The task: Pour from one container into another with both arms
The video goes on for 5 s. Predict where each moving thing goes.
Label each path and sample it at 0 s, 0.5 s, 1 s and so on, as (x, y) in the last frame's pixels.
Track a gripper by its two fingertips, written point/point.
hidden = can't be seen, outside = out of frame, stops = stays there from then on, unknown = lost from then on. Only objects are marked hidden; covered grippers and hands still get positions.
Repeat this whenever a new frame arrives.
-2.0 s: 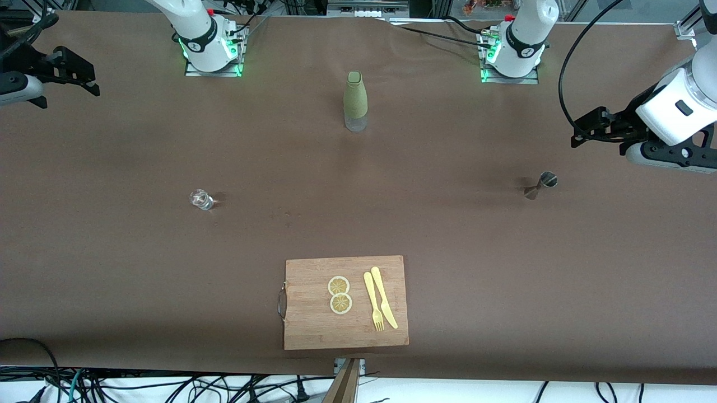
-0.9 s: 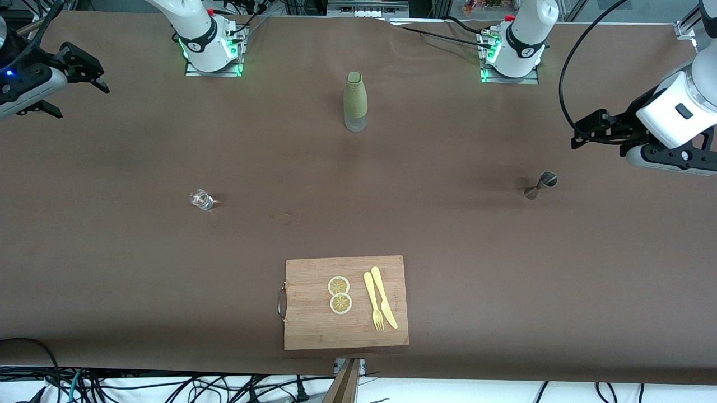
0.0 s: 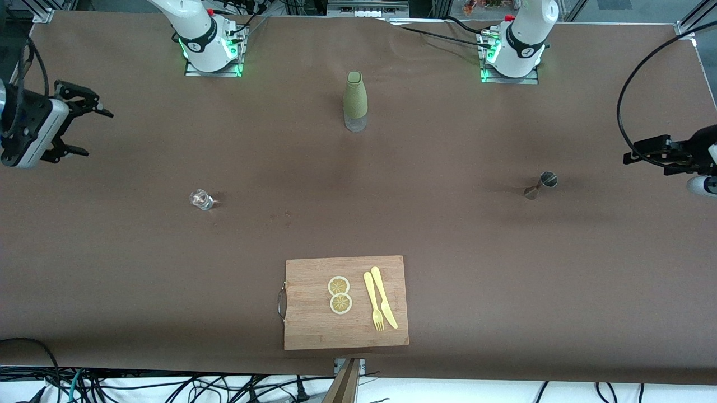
robot's left gripper: (625, 159)/(663, 169) (631, 160)/(650, 186) (604, 163)/(605, 196) (582, 171)/(580, 202) (564, 177)/(567, 205) (549, 174)/(552, 202) (537, 173)/(540, 200) (531, 173)/(533, 200) (531, 173)/(532, 199) (529, 177)/(530, 194) (529, 182)/(529, 189)
robot's right gripper: (86, 150)/(110, 115) (101, 180)/(111, 143) (130, 201)/(133, 167) (161, 211)/(162, 180) (180, 213)/(181, 185) (189, 215)/(191, 187) (201, 217)/(203, 190) (206, 217)/(208, 190) (211, 217)/(212, 190) (216, 217)/(217, 192) (218, 213)/(219, 195)

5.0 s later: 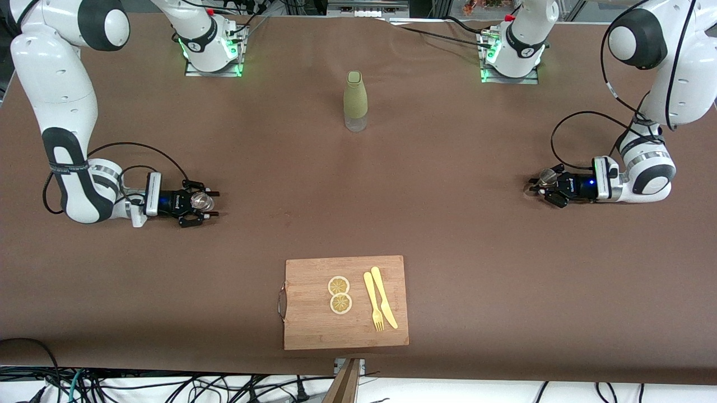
small clear glass cup: (202, 201) (202, 201) (201, 201) (200, 201) (199, 203) (199, 207) (207, 212) (227, 219) (249, 223) (267, 223) (281, 221)
metal jigger: (541, 184) (538, 188) (498, 197) (449, 204) (406, 206) (374, 200) (346, 196) (327, 196) (317, 198) (313, 200) (309, 200)
robot's left gripper: (529, 182)/(529, 189) (527, 186)/(527, 193) (492, 195)/(491, 202) (437, 202)/(436, 209) (390, 205)/(389, 213) (359, 194)/(358, 202) (338, 197)/(338, 204) (322, 197)/(322, 204) (312, 197)/(312, 204) (307, 198)/(307, 205) (305, 201)/(306, 208)
robot's right gripper: (218, 214)/(219, 194) (219, 210)/(220, 197) (220, 206)/(220, 200) (221, 204)/(221, 200) (219, 208)/(219, 203) (218, 211)/(219, 206) (228, 218)/(228, 212) (249, 226)/(250, 220) (271, 234)/(272, 228) (288, 234)/(290, 228) (300, 232)/(302, 227)

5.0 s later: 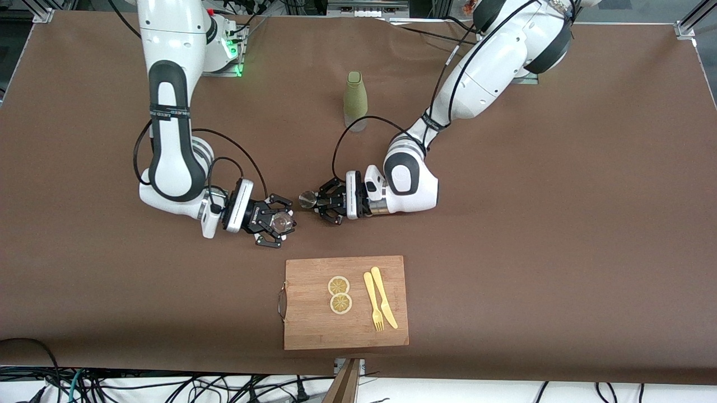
small clear glass cup: (281, 222) (284, 218) (283, 214) (284, 208) (282, 205) (280, 204) (284, 203) (288, 204) (293, 205) (297, 204) (299, 203)
robot's right gripper: (300, 232)/(301, 227) (303, 229)/(304, 223) (300, 224)/(301, 218) (309, 215)/(310, 209) (304, 212)/(305, 207) (298, 213)/(299, 207) (302, 212)/(303, 206) (304, 216)/(305, 210) (309, 217)/(310, 211) stops

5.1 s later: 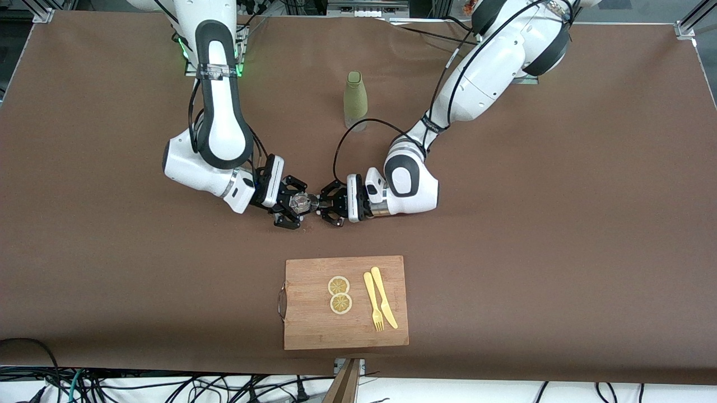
small clear glass cup: (299, 203) (304, 198) (295, 200) (275, 200) (242, 197) (211, 200) (189, 204) (194, 206) (200, 209) (206, 211) (206, 213)
metal jigger: (311, 204) (311, 204) (311, 204) (314, 207) (330, 212) (372, 210) (426, 208) (465, 200) (503, 192) (541, 184) (543, 182)
robot's left gripper: (307, 203)/(308, 210) (308, 204)/(308, 210) (308, 204)/(308, 211) (308, 206)/(309, 213) (325, 211)/(325, 219) (356, 210)/(356, 217) (416, 206)/(415, 213) (484, 200)/(483, 207) (520, 190)/(520, 197) (531, 183)/(531, 190) (533, 180)/(533, 187)
robot's right gripper: (314, 215)/(315, 209) (318, 209)/(319, 204) (311, 213)/(313, 208) (297, 209)/(298, 203) (265, 205)/(266, 198) (229, 206)/(230, 199) (211, 209)/(211, 203) (218, 211)/(218, 204) (221, 214)/(221, 208) stops

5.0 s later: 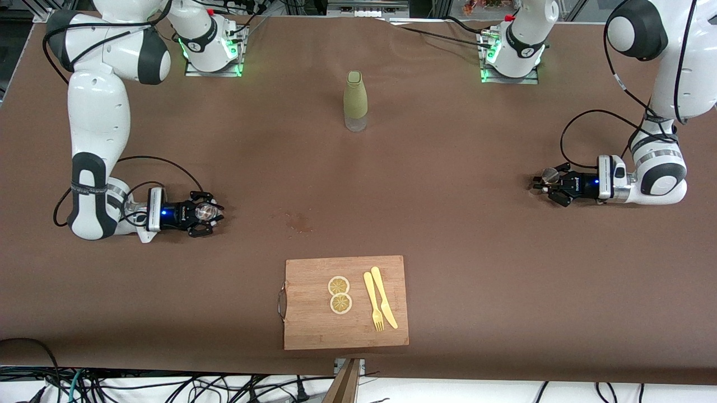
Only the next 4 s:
robot's left gripper: (533, 180)/(533, 187) (543, 182)/(542, 201) (577, 181)/(573, 209) (596, 185)/(598, 213) (575, 184)/(586, 209) (548, 174)/(570, 192) (537, 159)/(570, 172) (590, 154)/(635, 167) (599, 142)/(649, 144)
robot's right gripper: (226, 217)/(226, 208) (223, 222)/(223, 206) (219, 227)/(220, 204) (206, 231)/(208, 204) (183, 234)/(184, 207) (137, 235)/(137, 203) (105, 220)/(113, 183) (67, 183)/(96, 149) (65, 136)/(109, 115)

